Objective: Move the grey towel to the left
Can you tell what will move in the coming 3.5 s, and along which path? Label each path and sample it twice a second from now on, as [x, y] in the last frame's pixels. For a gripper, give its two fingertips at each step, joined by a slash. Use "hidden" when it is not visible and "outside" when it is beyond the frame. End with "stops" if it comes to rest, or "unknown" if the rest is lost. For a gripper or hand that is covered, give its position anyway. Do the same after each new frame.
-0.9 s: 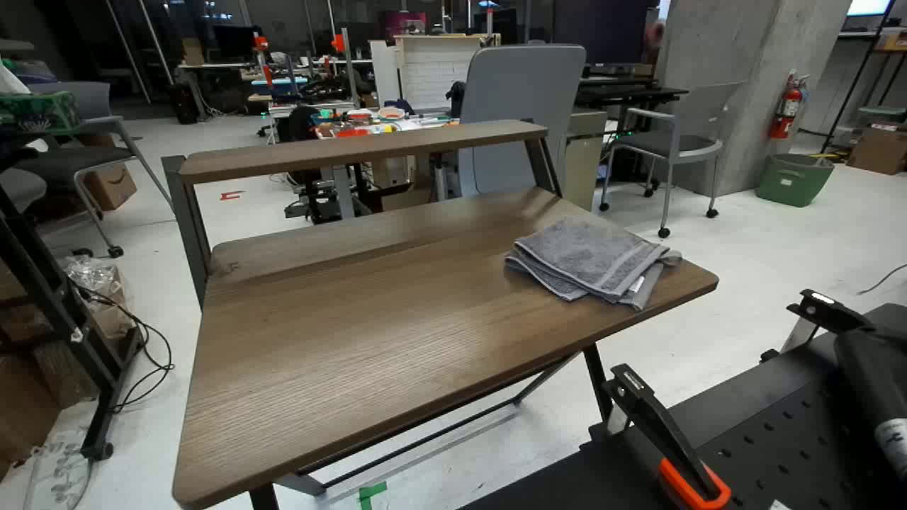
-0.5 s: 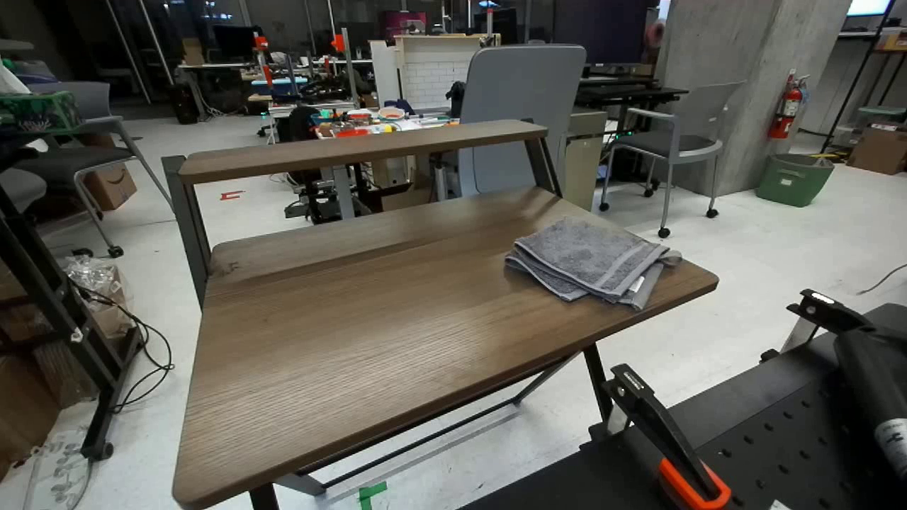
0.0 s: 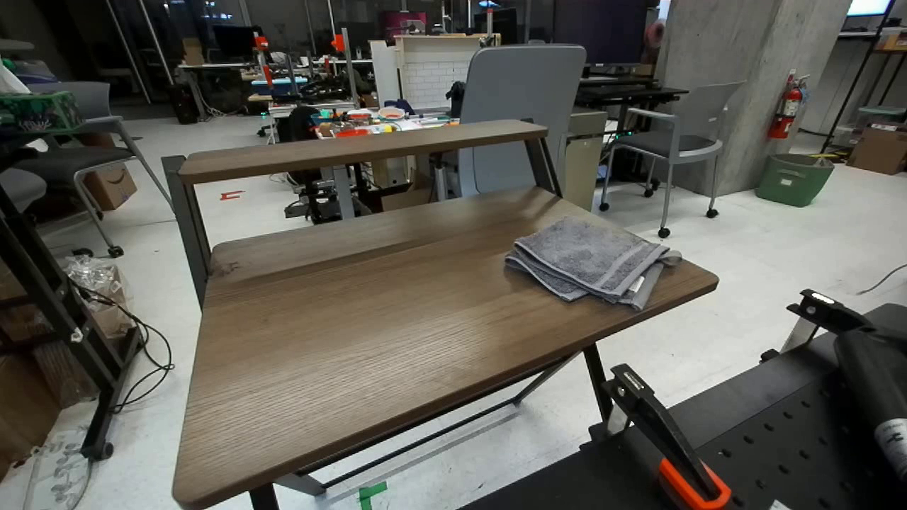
grey towel: [591, 262] [591, 262] [591, 262] [591, 262] [591, 262] [560, 263] [493, 264] [426, 265]
gripper: outside [628, 59]/[544, 67] [661, 141]/[585, 143] [703, 188]/[629, 188] [700, 233]/[629, 230] [666, 270]/[601, 267] [578, 268]/[519, 268] [494, 272]/[436, 274]

